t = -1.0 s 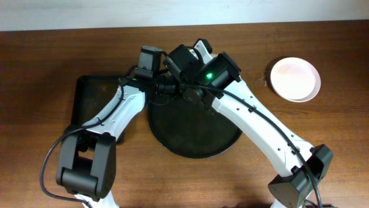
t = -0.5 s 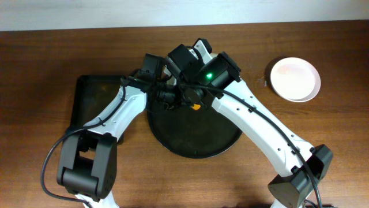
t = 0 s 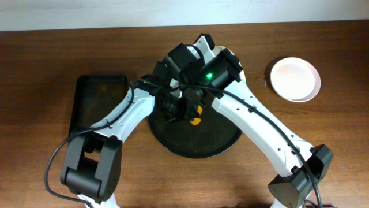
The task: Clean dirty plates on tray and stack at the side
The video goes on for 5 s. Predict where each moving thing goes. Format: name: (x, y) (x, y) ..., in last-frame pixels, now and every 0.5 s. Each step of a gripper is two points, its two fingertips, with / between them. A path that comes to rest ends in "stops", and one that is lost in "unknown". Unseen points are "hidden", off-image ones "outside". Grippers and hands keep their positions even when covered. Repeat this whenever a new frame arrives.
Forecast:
white plate: (219, 72) (248, 69) (274, 69) (291, 76) (295, 78) stops
green and yellow sponge: (195, 114) (192, 113) (189, 111) (187, 110) (170, 92) hidden hidden (106, 109) stops
robot's left gripper: (199, 116)/(199, 116) (192, 117)/(192, 117) (191, 116)/(191, 116) (189, 115)/(189, 115) (175, 102)/(176, 102) (102, 99)/(103, 99) (105, 102)/(107, 101) (97, 103)/(124, 100) (102, 80)/(131, 74) stops
robot's right gripper: (236, 59)/(236, 59) (240, 56)/(240, 56) (318, 63)/(318, 63) (322, 79)/(325, 80) (295, 61)/(311, 67) (217, 74)/(233, 71) (211, 75)/(229, 71) (231, 74)/(249, 73) (239, 75)/(265, 75) (246, 66)/(275, 63) (326, 123)/outside

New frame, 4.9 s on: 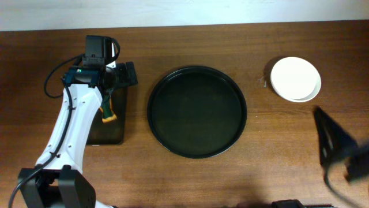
robot's left gripper: (103, 80)/(132, 74) (103, 80)/(132, 74) (103, 80)/(132, 74) (103, 80)/(132, 74) (103, 80)/(132, 74) (102, 81)/(131, 75) (51, 115)/(92, 104) (73, 143)/(105, 133) (87, 128)/(117, 125) (90, 134)/(121, 131) (90, 134)/(121, 131)
robot's right gripper: (319, 108)/outside (285, 132)/(330, 122) (259, 124)/(291, 117) (254, 129)/(283, 125) stops

